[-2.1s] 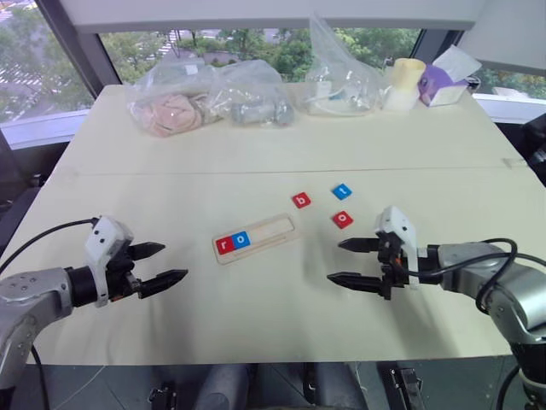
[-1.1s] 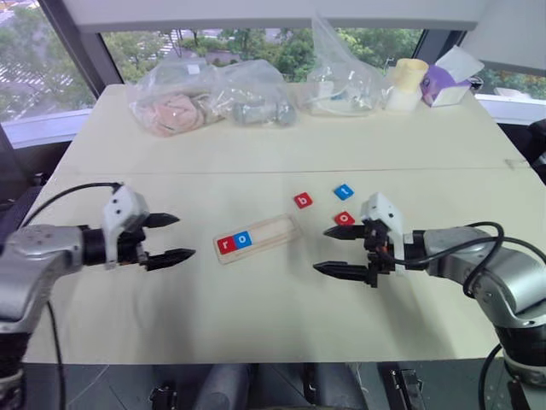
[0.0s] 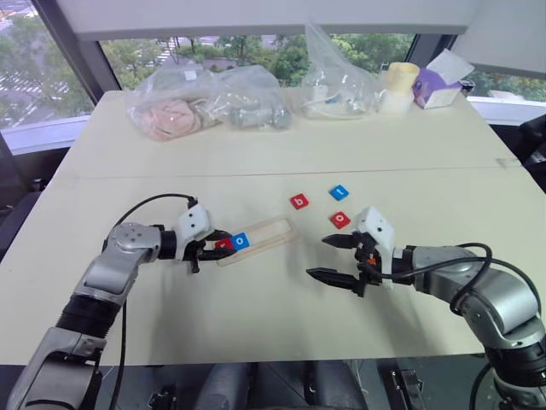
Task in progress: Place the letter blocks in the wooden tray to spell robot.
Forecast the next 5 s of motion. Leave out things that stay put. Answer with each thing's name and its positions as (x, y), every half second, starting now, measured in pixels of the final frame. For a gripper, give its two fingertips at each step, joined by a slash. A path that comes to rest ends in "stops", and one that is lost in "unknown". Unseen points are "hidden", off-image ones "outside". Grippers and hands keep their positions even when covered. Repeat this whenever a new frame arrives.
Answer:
red letter r block: (224, 246) (225, 247) (225, 248) (234, 245) (234, 234) (234, 235) (227, 240) (227, 240) (227, 240) stops
blue letter o block: (241, 242) (241, 242) (241, 243) (251, 242) (251, 235) (250, 235) (243, 237) (243, 238) (244, 237) stops
red letter b block: (299, 202) (299, 202) (299, 202) (299, 202) (299, 202) (297, 201) (290, 201) (303, 210) (322, 220) (337, 234) (337, 246)
left gripper: (233, 235)/(238, 251) (234, 234)/(240, 257) (235, 233)/(242, 266) (237, 232)/(241, 263) (239, 222)/(236, 253) (230, 215)/(230, 249) (203, 211)/(208, 243) (207, 207)/(220, 239) (220, 212)/(235, 246) (238, 226)/(251, 264) (241, 243)/(250, 281)
right gripper: (322, 240)/(305, 271) (322, 237)/(307, 268) (323, 235)/(307, 265) (326, 234)/(309, 263) (332, 232)/(314, 260) (329, 219)/(308, 243) (316, 183)/(289, 198) (313, 191)/(293, 202) (329, 208)/(311, 216) (346, 223)/(329, 230) (359, 222)/(333, 230)

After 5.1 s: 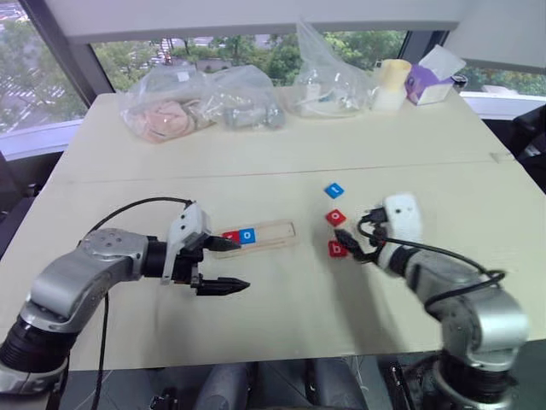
red letter r block: (231, 238) (228, 239) (226, 239) (224, 239) (224, 239) (222, 239) stops
blue letter o block: (247, 236) (244, 237) (243, 236) (241, 236) (241, 236) (238, 236) stops
red letter b block: (337, 249) (334, 248) (328, 242) (297, 234) (262, 235) (255, 234) stops
left gripper: (241, 247)/(250, 284) (243, 255)/(245, 299) (225, 247)/(232, 286) (193, 233)/(206, 266) (191, 238)/(205, 271) (195, 240)/(210, 272) (198, 238)/(213, 271) (200, 239)/(215, 271) (209, 232)/(226, 265) (231, 223)/(247, 257) (243, 224)/(258, 257)
right gripper: (362, 221)/(334, 230) (351, 234)/(342, 267) (334, 227)/(331, 254) (303, 225)/(301, 243) (266, 225)/(266, 244) (258, 223)/(258, 242) (252, 223)/(252, 241) (250, 216)/(250, 241) (283, 194)/(273, 221) (335, 188)/(310, 204) (338, 211)/(317, 219)

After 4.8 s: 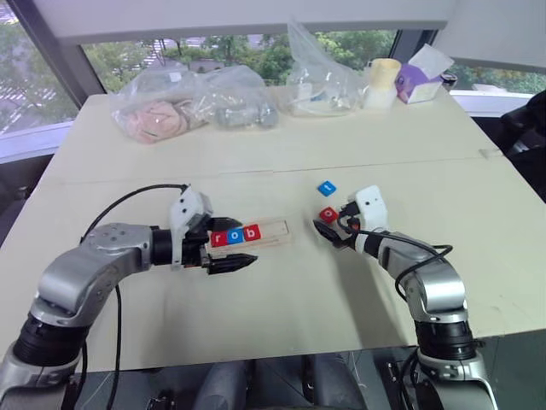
wooden tray: (249, 237) (247, 237) (248, 237) (249, 237) (249, 237) (248, 238) (246, 238) (244, 238) (237, 239) stops
red letter r block: (218, 239) (217, 239) (218, 239) (218, 239) (218, 239) (217, 239) (215, 240) (213, 240) (205, 241) stops
blue letter o block: (235, 236) (233, 237) (234, 237) (235, 237) (235, 237) (234, 237) (231, 237) (229, 237) (221, 238) stops
red letter b block: (252, 232) (250, 233) (251, 233) (251, 233) (251, 233) (250, 233) (248, 233) (246, 233) (238, 234) stops
red letter o block: (328, 215) (328, 212) (343, 232) (338, 249) (338, 249) (326, 246) (297, 238) (269, 230) (253, 230) stops
left gripper: (243, 224)/(258, 257) (242, 225)/(258, 258) (247, 230)/(263, 266) (246, 233)/(260, 269) (241, 236)/(255, 276) (233, 242)/(243, 280) (217, 237)/(229, 273) (201, 232)/(215, 265) (201, 230)/(216, 263) (204, 229)/(219, 262) (205, 228)/(221, 260)
right gripper: (338, 210)/(313, 220) (337, 212)/(323, 218) (351, 229)/(336, 238) (340, 236)/(320, 249) (341, 230)/(333, 260) (325, 229)/(326, 262) (298, 225)/(298, 251) (272, 220)/(270, 240) (256, 222)/(254, 240) (254, 219)/(252, 238) (256, 194)/(254, 224)

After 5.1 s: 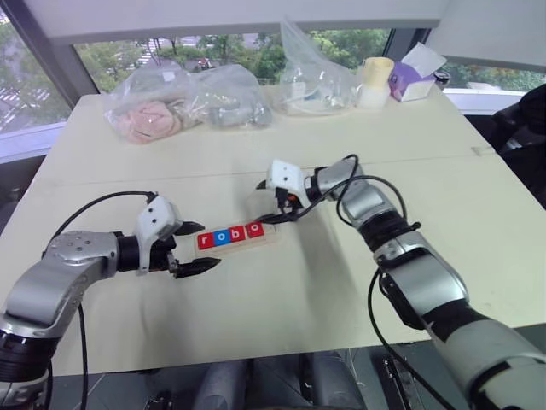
blue letter t block: hidden hidden hidden (321, 188) (315, 186) (320, 184) (327, 205) (333, 225) (330, 235) (325, 238) (327, 240)
left gripper: (206, 227)/(221, 260) (209, 222)/(224, 255) (213, 215)/(228, 249) (218, 206)/(234, 240) (227, 189)/(245, 223) (224, 187)/(245, 218) (228, 197)/(246, 228) (231, 205)/(248, 236) (232, 202)/(249, 234) (229, 212)/(241, 247) (226, 222)/(236, 259)
right gripper: (256, 188)/(254, 220) (283, 168)/(274, 196) (309, 154)/(291, 176) (332, 149)/(308, 166) (339, 180)/(316, 191) (328, 181)/(314, 188) (334, 201)/(321, 209) (338, 217)/(324, 227) (334, 221)/(313, 230) (335, 211)/(323, 238) (326, 227)/(329, 252)

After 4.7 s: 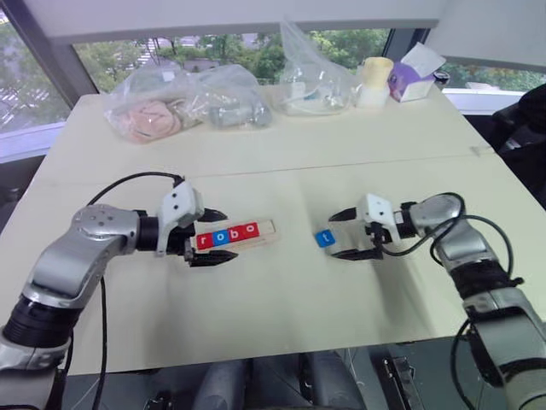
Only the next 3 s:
blue letter t block: (325, 238) (328, 242) (279, 211) (268, 221) (260, 226) stops
left gripper: (229, 218)/(238, 255) (224, 225)/(235, 261) (204, 231)/(216, 264) (201, 230)/(216, 262) (200, 230)/(218, 262) (200, 227)/(218, 258) (203, 222)/(220, 254)
right gripper: (328, 220)/(330, 255) (325, 232)/(328, 250) (277, 202)/(277, 220) (267, 211)/(267, 229) (258, 210)/(258, 231) (258, 185)/(257, 215) (265, 168)/(261, 202)

